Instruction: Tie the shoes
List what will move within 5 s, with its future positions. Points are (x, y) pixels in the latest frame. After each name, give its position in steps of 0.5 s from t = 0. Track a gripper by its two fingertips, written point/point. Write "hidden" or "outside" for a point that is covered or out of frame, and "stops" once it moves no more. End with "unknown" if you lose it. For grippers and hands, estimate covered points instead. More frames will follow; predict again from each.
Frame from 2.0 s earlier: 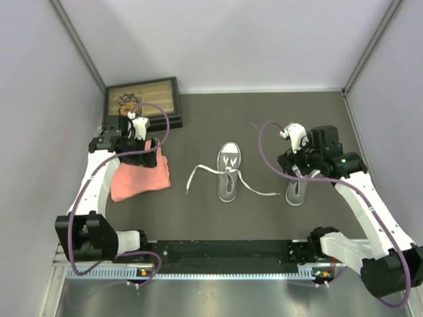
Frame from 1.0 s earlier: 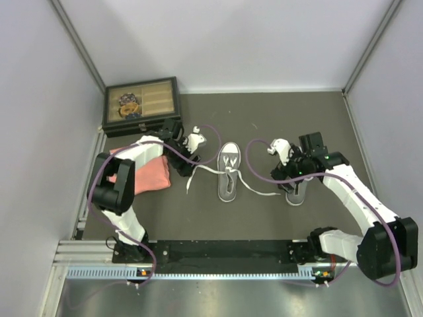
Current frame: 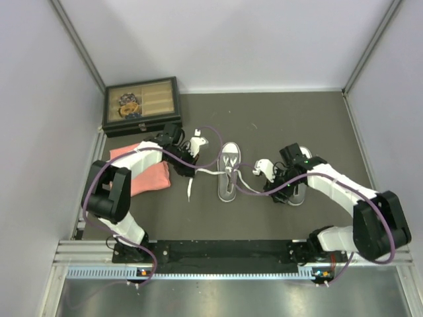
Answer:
white shoelace: (229, 175) (225, 173) (222, 171) (216, 172) (213, 174) (213, 174) (215, 172) (215, 169) stops
robot's left gripper: (194, 177)/(194, 177) (196, 181)/(196, 181) (196, 184)/(196, 184) (192, 187)/(192, 187) (196, 196)/(196, 196) (197, 197)/(197, 197) (205, 167)/(205, 167) (207, 155)/(207, 155) (204, 146)/(205, 157) (191, 166)/(189, 173) (197, 168)/(195, 174)
robot's right gripper: (275, 200)/(278, 188) (269, 194)/(269, 194) (247, 154)/(247, 154) (209, 148)/(209, 148) (192, 175)/(192, 175) (189, 169)/(192, 166) (225, 138)/(228, 135) (242, 165)/(245, 163) (249, 163)/(252, 161) (243, 156)/(245, 155) (237, 157)/(240, 155)

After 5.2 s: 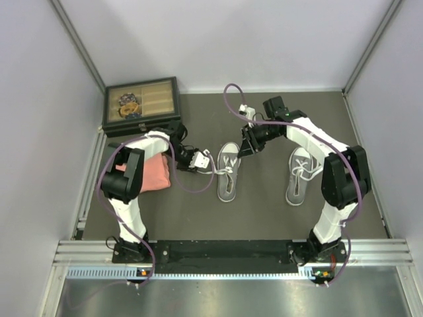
robot's left gripper: (199, 168)/(197, 173) (199, 174)/(199, 174) (206, 175)/(206, 175) (212, 174)/(212, 174) (213, 174)/(213, 174) (222, 171)/(222, 171) (228, 169)/(228, 169) (225, 166)/(225, 166) (230, 165)/(230, 165) stops
robot's right gripper: (237, 157)/(240, 155) (235, 158)/(237, 155) (228, 166)/(229, 162) (223, 171)/(224, 167) (224, 169)/(224, 169) (226, 161)/(226, 161) (227, 162)/(227, 162) (228, 163)/(228, 163) (228, 161)/(229, 161) (238, 150)/(239, 150) (235, 159)/(237, 159)

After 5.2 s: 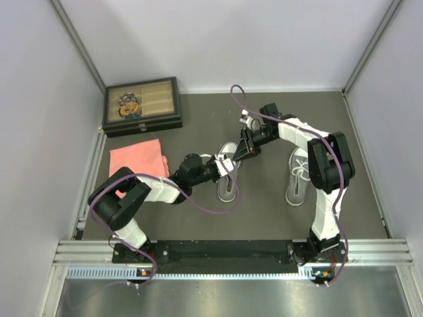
white shoelace: (223, 164) (222, 163) (221, 163) (220, 162) (220, 163) (221, 163) (219, 164) (216, 166) (223, 166) (232, 168) (233, 174)
robot's left gripper: (233, 164)/(233, 164) (233, 165)/(233, 165) (233, 166)/(233, 166) (222, 164)/(226, 176) (197, 144)/(200, 156) (201, 155)/(202, 161) (187, 164)/(187, 164) (171, 165)/(171, 165) (185, 163)/(185, 163) (257, 179)/(256, 182) (213, 141)/(219, 153)
robot's right gripper: (233, 160)/(234, 161) (231, 162)/(233, 163) (232, 164)/(232, 164) (232, 163)/(232, 163) (233, 159)/(233, 159) (235, 161)/(235, 161) (237, 163)/(237, 163) (244, 158)/(244, 158) (244, 153)/(244, 153) (232, 150)/(232, 150) (229, 150)/(229, 150)

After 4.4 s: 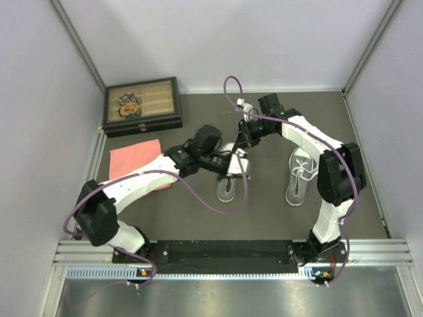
white shoelace: (232, 166) (233, 173) (233, 175) (233, 175) (233, 175) (233, 176) stops
robot's left gripper: (248, 177)/(248, 177) (213, 141)/(219, 154) (220, 148)/(225, 159) (229, 154)/(229, 156) (229, 154)/(229, 154) (227, 156)/(227, 156) (226, 157)/(226, 157) (224, 157)/(224, 157) (209, 154)/(209, 154) (191, 158)/(191, 158) (190, 162)/(190, 162)
robot's right gripper: (233, 150)/(233, 150) (229, 150)/(229, 150) (228, 151)/(228, 151) (227, 152)/(227, 152) (232, 158)/(236, 155) (241, 187)/(246, 182) (235, 190)/(238, 185) (238, 189)/(238, 189) (251, 180)/(251, 180) (258, 184)/(258, 184) (262, 183)/(262, 183)

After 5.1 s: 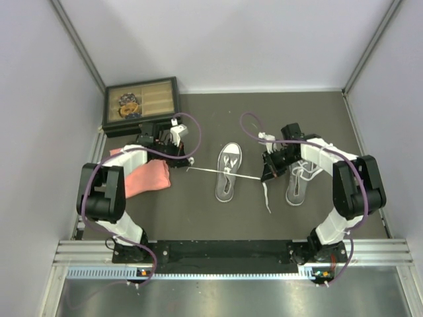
robot's left gripper: (190, 164)/(190, 164) (176, 163)/(182, 166) (188, 166)/(190, 176) (201, 164)/(200, 171) (203, 173)/(203, 174) (185, 177)/(187, 179) (173, 153)/(188, 165) (201, 164)/(202, 173) (213, 170)/(213, 175) (218, 172)/(218, 172) (225, 166)/(225, 166)
robot's right gripper: (262, 181)/(262, 181) (262, 180)/(263, 179) (262, 182)/(264, 181) (263, 183)/(265, 182) (264, 183)/(266, 182) (265, 183)/(267, 182) (265, 181)/(268, 180) (261, 165)/(263, 163) (259, 168)/(262, 167) (262, 180)/(264, 179) (263, 183)/(265, 182)

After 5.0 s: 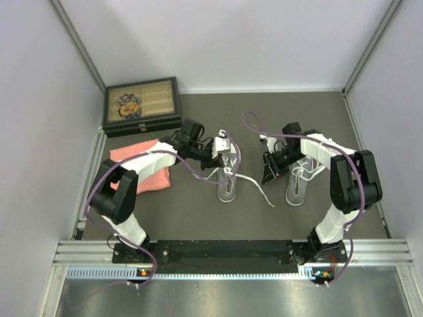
robot's left gripper: (225, 166)/(225, 166) (218, 170)/(218, 171) (215, 170)/(215, 173) (213, 172)/(213, 175) (216, 169)/(216, 171) (217, 171)/(217, 171) (229, 166)/(229, 166) (229, 169)/(229, 169) stops
robot's right gripper: (263, 183)/(265, 183) (263, 184)/(266, 183) (264, 185)/(266, 184) (264, 184)/(266, 183) (264, 184)/(266, 184) (264, 185)/(267, 184) (266, 192)/(269, 191) (267, 196)/(270, 194) (265, 200)/(270, 198) (267, 194)/(267, 194) (241, 141)/(241, 141)

